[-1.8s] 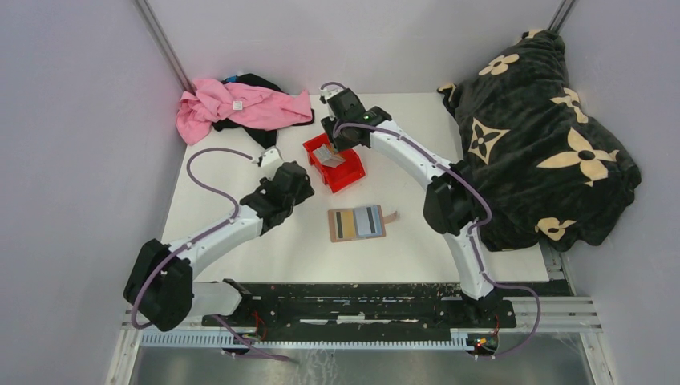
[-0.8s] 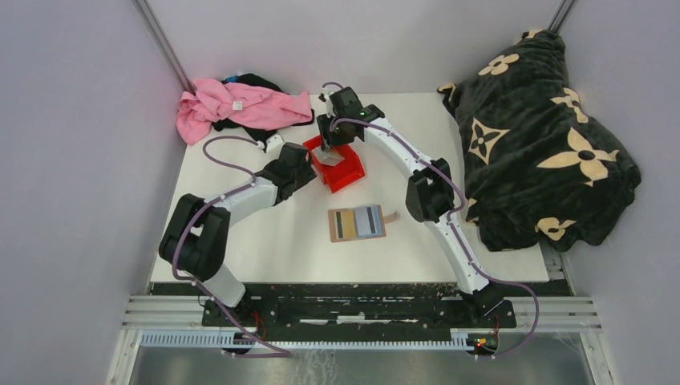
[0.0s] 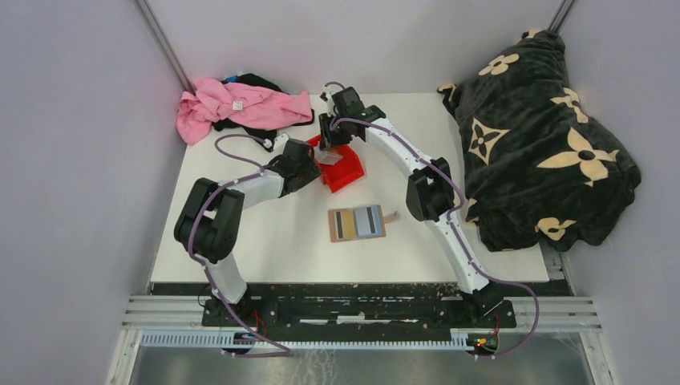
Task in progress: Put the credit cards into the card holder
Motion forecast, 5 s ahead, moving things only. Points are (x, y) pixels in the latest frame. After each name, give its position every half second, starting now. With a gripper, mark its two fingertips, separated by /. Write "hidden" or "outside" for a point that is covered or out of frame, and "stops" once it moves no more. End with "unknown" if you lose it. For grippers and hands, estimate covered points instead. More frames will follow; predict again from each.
gold credit card: (334, 154) (334, 154) (334, 154) (334, 154) (334, 154) (335, 156) (345, 166) (350, 195) (346, 216) stops
robot's left gripper: (304, 180)/(317, 171) (304, 180)/(317, 171) (305, 181)/(318, 173) (305, 181)/(318, 172) (305, 181)/(318, 172) (304, 177)/(317, 168) (296, 167)/(309, 157) (325, 191)/(334, 188) (336, 201)/(342, 201) (341, 210)/(342, 210) (343, 208)/(343, 208)
robot's right gripper: (321, 148)/(328, 147) (321, 150)/(327, 149) (321, 152)/(328, 151) (322, 151)/(326, 150) (319, 150)/(322, 149) (326, 146)/(327, 145) (343, 145)/(343, 145) (358, 184)/(358, 184) (350, 202)/(350, 202) (347, 201)/(347, 201) (348, 194)/(352, 196)

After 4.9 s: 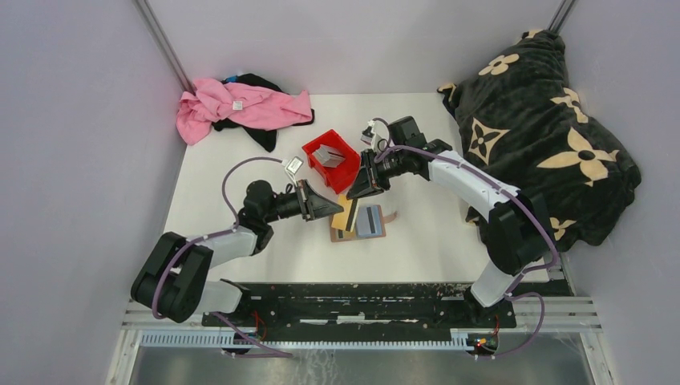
gold credit card: (345, 213) (342, 204) (343, 201) (344, 200) (345, 200) (346, 200) (354, 205) (374, 212) (378, 214) stops
robot's left gripper: (343, 209)/(343, 209) (337, 196)/(337, 196) (341, 197)/(341, 197) (342, 196)/(342, 196) (341, 196)/(341, 196) (345, 197)/(345, 197) (342, 205)/(345, 200) (332, 219)/(333, 218) (334, 226)/(334, 226) stops
robot's right gripper: (348, 195)/(350, 196) (352, 196)/(359, 197) (348, 193)/(354, 195) (349, 198)/(355, 200) (350, 199)/(356, 201) (347, 199)/(352, 201) (352, 202)/(352, 202) (378, 209)/(378, 209) stops

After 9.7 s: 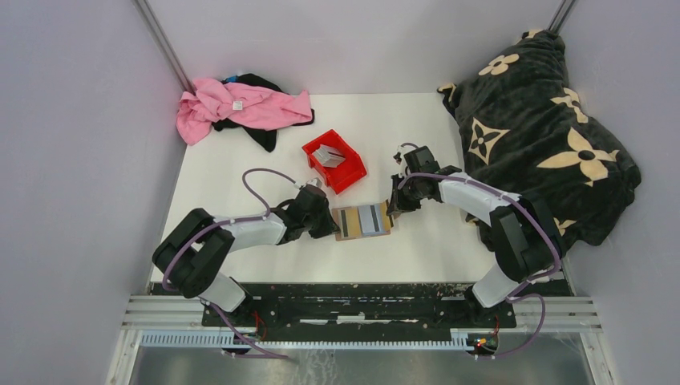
gold credit card: (388, 215) (386, 214) (382, 212) (372, 211) (362, 214) (364, 215) (364, 216) (365, 217) (366, 219) (364, 219) (360, 220)
robot's right gripper: (388, 212)/(388, 212) (385, 213)/(385, 213) (383, 209)/(383, 209) (369, 206)/(369, 206) (363, 212)/(363, 212) (366, 211)/(366, 211) (367, 213)/(367, 213) (369, 215)/(369, 215) (369, 217)/(369, 217) (369, 218)/(369, 218) (364, 218)/(364, 218)

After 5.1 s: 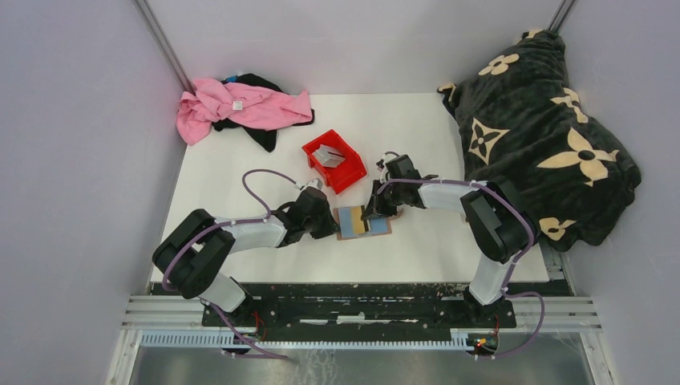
gold credit card: (359, 220) (358, 221) (357, 222) (356, 224) (354, 228) (353, 230) (353, 232) (353, 234) stops
robot's left gripper: (339, 231)/(339, 231) (339, 231)/(339, 231) (339, 231)/(339, 231) (340, 231)/(340, 231) (343, 238)/(343, 238) (332, 241)/(333, 241) (325, 245)/(325, 245) (333, 238)/(333, 238) stops
robot's right gripper: (363, 218)/(363, 218) (357, 218)/(364, 219) (352, 220)/(364, 220) (344, 223)/(363, 221) (339, 225)/(360, 222) (338, 228)/(359, 223) (338, 230)/(359, 223) (341, 231)/(358, 224) (343, 237)/(364, 227) (351, 228)/(375, 217) (374, 221)/(400, 214)

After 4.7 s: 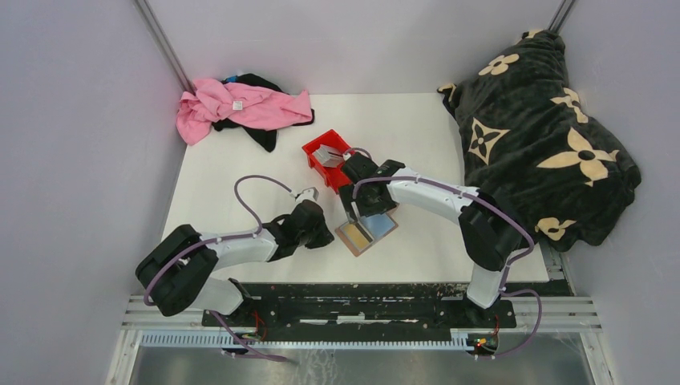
gold credit card: (357, 236) (357, 235) (358, 235) (358, 234) (359, 234) (362, 235) (364, 235) (367, 233) (367, 225) stops
brown card holder with blue sleeves: (365, 230) (366, 229) (367, 229) (368, 228) (371, 228) (373, 230) (374, 229) (376, 227) stops
robot's left gripper: (332, 237)/(332, 237) (333, 238)/(333, 238) (339, 239)/(339, 239) (343, 239)/(343, 239) (346, 238)/(346, 238) (347, 238)/(347, 238) (347, 238)/(347, 238) (350, 241)/(350, 241) (353, 242)/(356, 241) (344, 244)/(348, 243) (353, 240)/(356, 239)
robot's right gripper: (355, 220)/(380, 211) (379, 222)/(405, 218) (377, 219)/(401, 219) (369, 219)/(389, 223) (373, 227)/(393, 232) (382, 229)/(398, 232) (388, 228)/(395, 229) stops

